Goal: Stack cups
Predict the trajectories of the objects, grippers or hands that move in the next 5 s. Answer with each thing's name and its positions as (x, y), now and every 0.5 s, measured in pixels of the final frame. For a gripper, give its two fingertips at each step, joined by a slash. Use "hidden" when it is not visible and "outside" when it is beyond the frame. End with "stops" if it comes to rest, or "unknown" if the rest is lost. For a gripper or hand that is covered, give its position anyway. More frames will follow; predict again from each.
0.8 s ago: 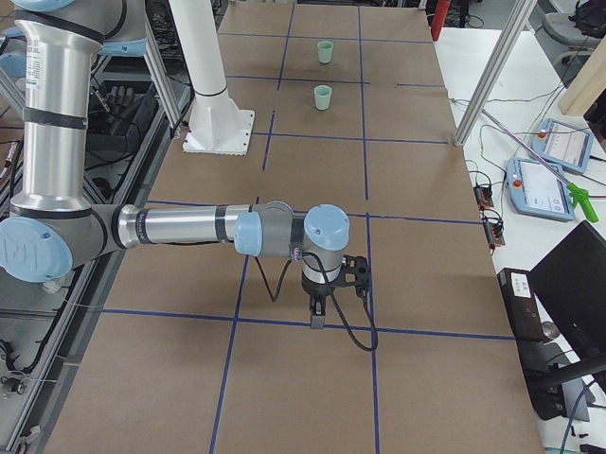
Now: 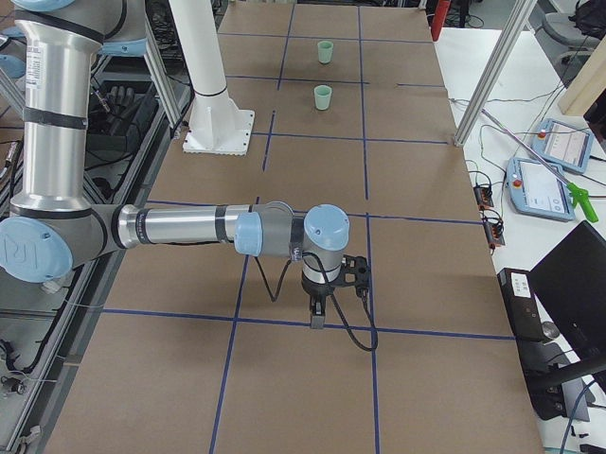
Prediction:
light green cup: (325, 52) (325, 52) (325, 52) (325, 52) (325, 52) (325, 52) (327, 47) (330, 42) (335, 59) (332, 69) (327, 77)
right gripper: outside outside outside (331, 40)/(331, 36) (327, 46)/(327, 43) (325, 48)/(325, 45) (327, 43)/(327, 40) (330, 38)/(330, 35) (333, 53)/(333, 50) (330, 63)/(330, 60) (326, 72)/(326, 69)

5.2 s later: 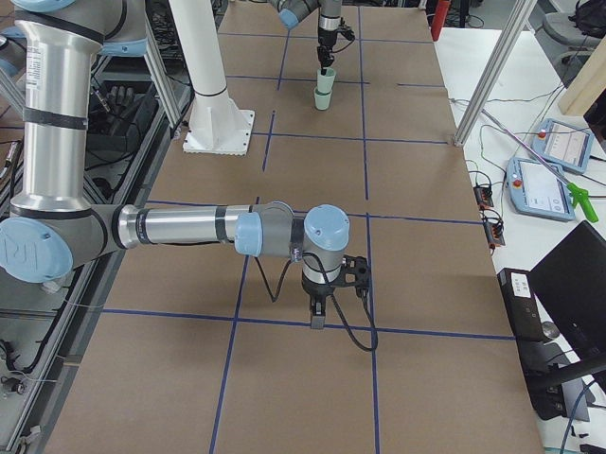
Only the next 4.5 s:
light green cup: (326, 80) (325, 86) (323, 91) stops

